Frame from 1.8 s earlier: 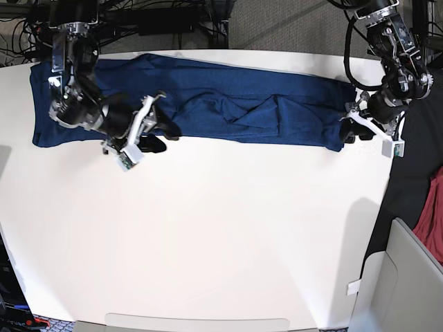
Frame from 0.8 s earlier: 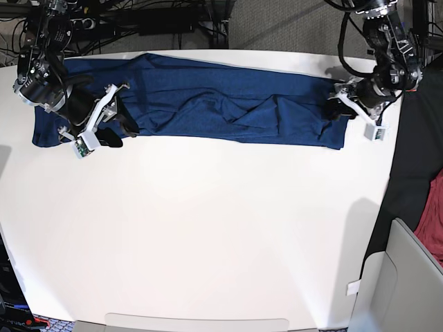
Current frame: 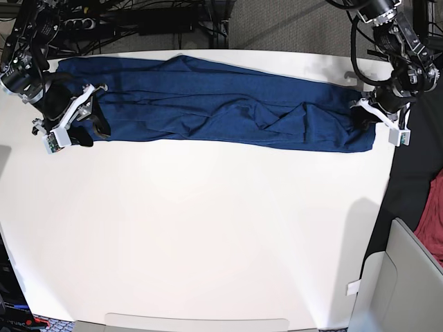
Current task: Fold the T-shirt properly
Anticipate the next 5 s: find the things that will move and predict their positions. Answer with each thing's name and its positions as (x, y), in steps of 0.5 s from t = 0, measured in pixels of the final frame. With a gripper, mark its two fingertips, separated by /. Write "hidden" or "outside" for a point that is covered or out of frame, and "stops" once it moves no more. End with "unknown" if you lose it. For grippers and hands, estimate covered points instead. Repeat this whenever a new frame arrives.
dark blue T-shirt: (210, 104) (198, 104) (173, 102) (170, 103) (169, 103) (169, 103) (169, 103) (171, 103) (173, 104) (169, 111) (194, 113)
robot's left gripper: (358, 125)/(355, 125) (327, 139)/(324, 138) (242, 126)/(239, 124) (221, 120)/(209, 108) (288, 131)/(273, 121) (294, 122)/(279, 112) (294, 121)/(279, 112) (291, 122)/(275, 112) (291, 122)/(275, 113) (291, 122)/(276, 112) (291, 114)/(276, 105)
robot's right gripper: (109, 128)/(95, 137) (109, 129)/(94, 138) (92, 132)/(77, 139) (92, 132)/(77, 140) (67, 123)/(52, 130) (60, 105)/(39, 112) (80, 104)/(54, 108) (115, 93)/(88, 100) (101, 99)/(100, 99) (78, 129)/(76, 129) (179, 127)/(177, 128)

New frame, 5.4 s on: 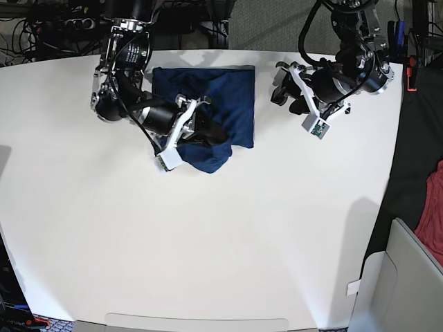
dark blue T-shirt: (204, 115) (219, 111) (219, 110) (219, 110) (219, 110) (219, 110) (219, 110) (218, 110) (214, 112) (210, 114) (209, 115)
robot's left gripper: (290, 108)/(275, 99) (290, 109)/(275, 100) (291, 112)/(276, 103) (291, 126)/(277, 117) (263, 109)/(250, 99) (247, 90)/(235, 79) (233, 69)/(225, 59) (230, 72)/(225, 67) (251, 104)/(246, 100) (262, 125)/(257, 121) (257, 117)/(251, 111)
robot's right gripper: (226, 133)/(224, 134) (259, 107)/(255, 112) (259, 115)/(247, 128) (189, 154)/(174, 162) (172, 150)/(157, 158) (216, 172)/(201, 185) (221, 160)/(210, 172) (215, 148)/(211, 153) (183, 125)/(179, 130) (161, 116)/(157, 121) (169, 140)/(164, 144)

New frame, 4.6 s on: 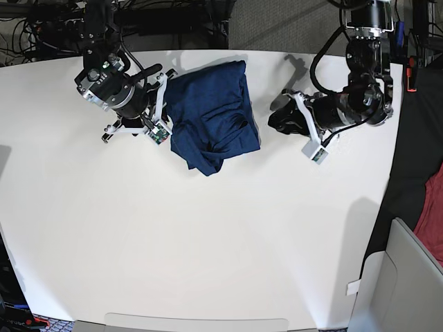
robot's left gripper: (274, 127)/(268, 123) (248, 112)/(242, 106) (231, 112)/(226, 107) (250, 139)/(243, 133) (262, 153)/(254, 148) (262, 138)/(251, 131) (242, 126)/(231, 117) (242, 126)/(231, 117) (243, 126)/(232, 117) (246, 132)/(235, 122) (246, 130)/(235, 120)
robot's right gripper: (161, 117)/(157, 122) (172, 146)/(167, 150) (202, 181)/(197, 185) (176, 176)/(171, 180) (161, 145)/(156, 149) (152, 154)/(139, 164) (178, 139)/(166, 151) (190, 154)/(180, 166) (205, 179)/(195, 192) (189, 148)/(177, 162) (174, 155)/(164, 164)

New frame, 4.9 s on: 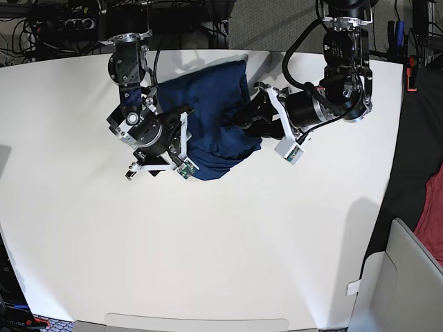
robot's left gripper: (246, 131)/(235, 121) (245, 132)/(234, 121) (251, 135)/(240, 127) (246, 128)/(235, 117) (256, 137)/(246, 130) (263, 141)/(253, 137) (262, 149)/(254, 143) (225, 136)/(217, 130) (264, 142)/(254, 138) (256, 160)/(246, 153) (248, 149)/(238, 145)
robot's right gripper: (180, 150)/(169, 161) (167, 186)/(159, 192) (151, 131)/(143, 137) (156, 126)/(148, 131) (157, 126)/(149, 132) (157, 130)/(149, 135) (157, 130)/(149, 135) (157, 130)/(149, 135) (158, 130)/(150, 135) (160, 128)/(152, 133) (162, 128)/(154, 133)

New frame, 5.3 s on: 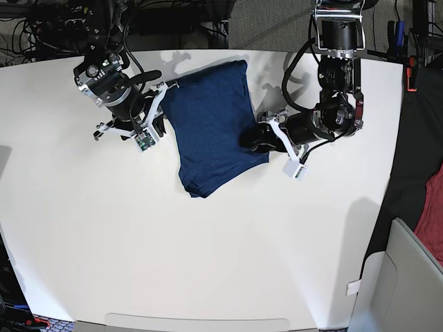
dark blue T-shirt: (213, 127) (213, 127) (213, 127) (209, 140) (178, 162) (129, 179) (114, 183) stops
robot's left gripper: (254, 148)/(243, 144) (285, 150)/(275, 145) (287, 147)/(287, 147) (306, 152)/(305, 151) (323, 147)/(322, 147) (323, 146)/(322, 146) (323, 148)/(322, 148) (331, 135)/(330, 135) (366, 82)/(365, 82) (365, 31)/(365, 31) (330, 5)/(329, 5)
robot's right gripper: (161, 128)/(153, 133) (175, 131)/(168, 135) (227, 116)/(224, 118) (219, 116)/(217, 118) (174, 148)/(172, 150) (123, 167)/(121, 168) (108, 180)/(106, 181) (126, 122)/(123, 123) (90, 44)/(87, 44) outside outside

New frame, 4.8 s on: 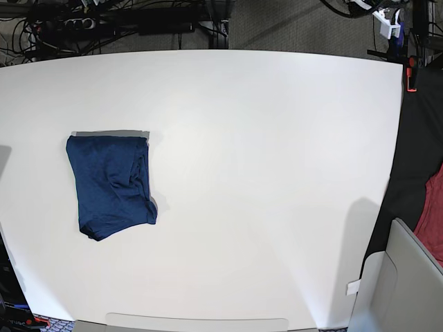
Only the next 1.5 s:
robot's left gripper: (352, 13)/(351, 13) (310, 4)/(310, 4) outside (238, 2)/(238, 2)
robot's right gripper: outside outside (155, 4)/(153, 5) (165, 12)/(163, 12)

